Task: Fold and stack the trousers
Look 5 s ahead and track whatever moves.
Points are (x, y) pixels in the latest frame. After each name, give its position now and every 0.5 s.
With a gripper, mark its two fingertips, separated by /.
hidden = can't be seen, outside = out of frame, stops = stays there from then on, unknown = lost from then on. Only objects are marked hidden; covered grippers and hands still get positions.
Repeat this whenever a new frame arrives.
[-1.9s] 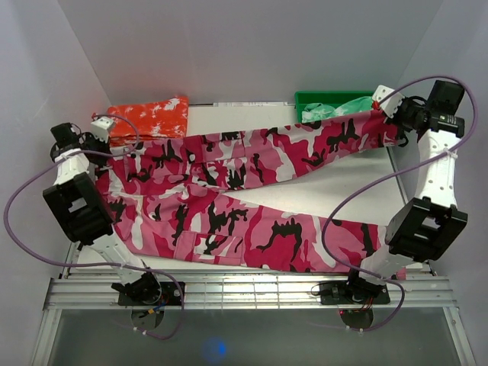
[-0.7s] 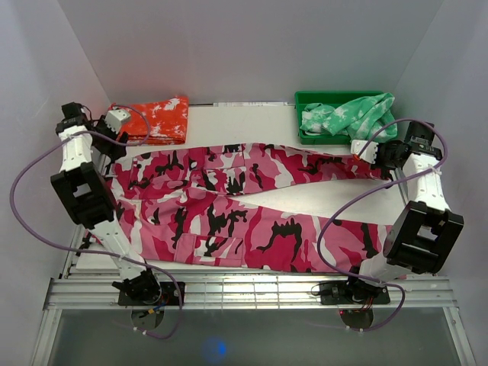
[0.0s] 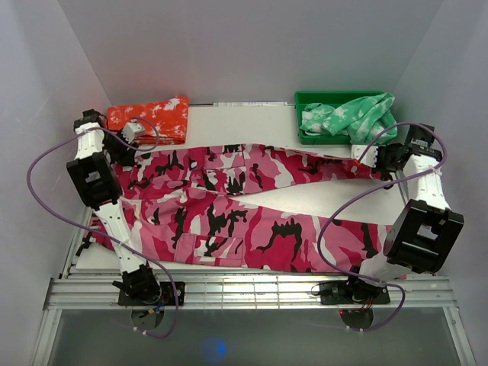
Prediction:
pink camouflage trousers: (230, 204) (233, 199) (233, 209) (232, 226) (241, 219) (240, 209) (238, 213) (235, 216) (235, 216) (233, 220) (235, 216)
robot's left gripper: (129, 156)/(135, 164) (134, 157)/(134, 157) (106, 159)/(106, 159) (116, 220)/(116, 220) (117, 206)/(117, 206) (114, 179)/(114, 179) (111, 217)/(111, 217) (111, 216)/(111, 216) (103, 215)/(103, 215) (107, 236)/(107, 236) (107, 224)/(116, 230)
robot's right gripper: (375, 159)/(375, 159) (385, 134)/(385, 134) (410, 150)/(410, 150) (389, 248)/(389, 248) (386, 216)/(386, 216) (401, 170)/(401, 170) (395, 226)/(395, 226) (390, 229)/(390, 229) (398, 226)/(398, 226) (392, 242)/(392, 242) (392, 235)/(396, 223)

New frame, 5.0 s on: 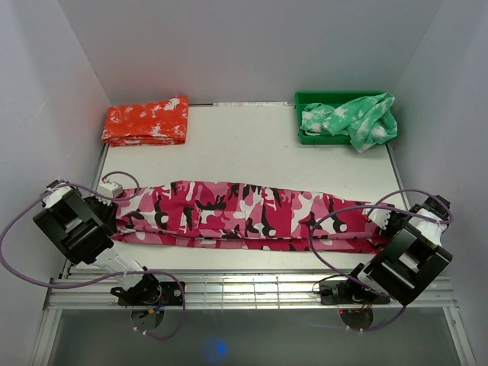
robot's left gripper: (108, 226)/(116, 230) (74, 188)/(94, 201) (139, 193)/(151, 203) (146, 215)/(154, 216) (138, 215)/(150, 214) (138, 206)/(151, 207) (139, 205)/(153, 205) (142, 201)/(155, 202) (143, 204)/(156, 205) stops
robot's right gripper: (391, 236)/(395, 226) (419, 208)/(429, 183) (422, 213)/(431, 188) (385, 180)/(389, 164) (369, 201)/(376, 193) (363, 209)/(370, 202) (362, 208)/(362, 208) (341, 238)/(342, 229) (329, 219)/(332, 202) (327, 208)/(335, 197) (346, 219)/(352, 214)

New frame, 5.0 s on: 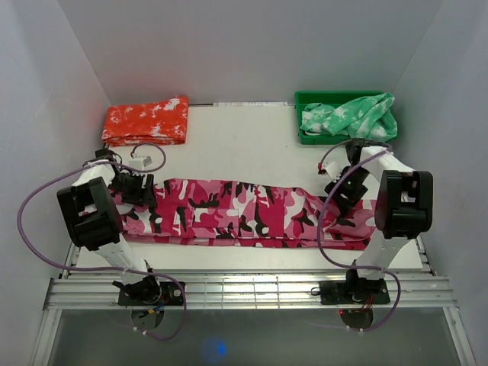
pink camouflage trousers: (233, 213) (233, 213) (233, 213) (233, 213) (233, 213) (233, 211) (233, 203) (233, 198) stops
robot's left gripper: (144, 204)/(158, 205) (144, 205)/(158, 206) (143, 204)/(157, 205) (156, 180)/(166, 189) (187, 223)/(190, 233) (177, 227)/(179, 239) (186, 217)/(186, 218) stops
robot's right gripper: (343, 215)/(352, 206) (366, 211)/(366, 211) (384, 214)/(389, 213) (380, 215)/(393, 216) (365, 191)/(378, 186) (327, 225)/(334, 215) (323, 182)/(334, 171) (305, 204)/(306, 201) (270, 224)/(270, 224) (268, 218)/(268, 218) (271, 218)/(271, 218)

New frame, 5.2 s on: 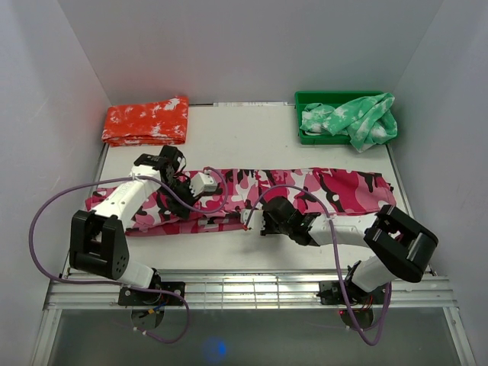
pink camouflage trousers: (235, 201) (233, 203) (231, 205) (228, 207) stops
robot's left gripper: (188, 218)/(188, 218) (182, 239)/(182, 240) (183, 243)/(184, 244) (182, 193)/(188, 204) (175, 176)/(181, 183) (179, 182)/(182, 186) (179, 178)/(179, 178) (172, 183)/(179, 190) (194, 160)/(202, 171) (220, 213)/(226, 224) (213, 208)/(220, 219)
robot's right gripper: (270, 217)/(270, 217) (271, 216)/(271, 216) (280, 230)/(280, 221) (298, 219)/(300, 203) (320, 200)/(325, 190) (337, 205)/(343, 196) (339, 205)/(344, 196) (348, 199)/(356, 185) (385, 195)/(396, 194) (373, 212)/(382, 214) (377, 209)/(388, 212)

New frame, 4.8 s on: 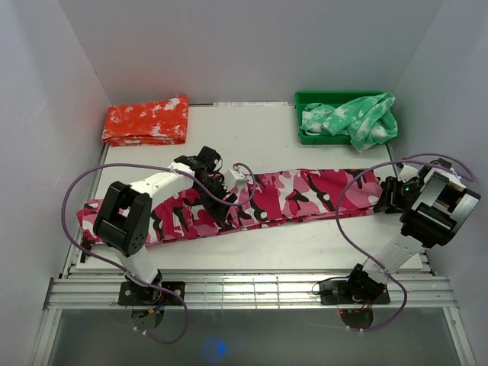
robot's left gripper: (217, 209)/(224, 221) (200, 208)/(209, 217) (197, 212)/(206, 219) (197, 219)/(201, 222) (197, 221)/(201, 224) stops
robot's right gripper: (375, 209)/(386, 212) (377, 211)/(387, 214) (376, 207)/(384, 210) (384, 206)/(385, 207) (388, 200)/(396, 202) (384, 191)/(391, 195) (382, 195)/(382, 195) (389, 196)/(389, 196) (382, 203)/(391, 206) (367, 151)/(379, 151) (362, 166)/(372, 168)

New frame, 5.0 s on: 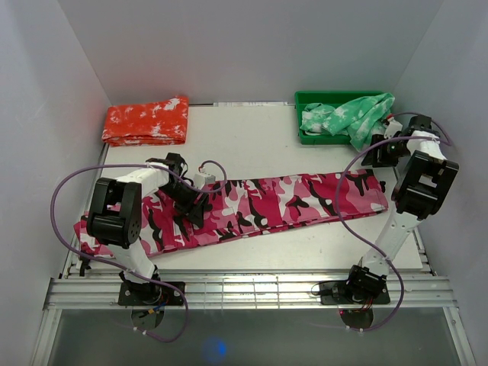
pink camouflage trousers: (223, 212) (223, 212) (223, 212) (223, 212) (223, 212) (223, 212) (223, 211) (222, 211) (223, 210) (235, 208) (252, 194)
robot's left gripper: (194, 221)/(202, 226) (194, 221)/(202, 226) (194, 221)/(202, 226) (194, 221)/(203, 226) (194, 221)/(203, 226) (194, 221)/(203, 226) (194, 222)/(203, 227) (192, 210)/(204, 217) (161, 212)/(175, 215) (175, 213)/(187, 216) (177, 178)/(194, 181)
robot's right gripper: (362, 165)/(372, 166) (361, 174)/(372, 175) (369, 170)/(369, 170) (368, 171)/(380, 173) (363, 174)/(371, 176) (359, 178)/(359, 178) (376, 170)/(377, 170) (361, 160)/(375, 158) (337, 192)/(348, 185) (368, 198)/(382, 192) (332, 183)/(343, 173)

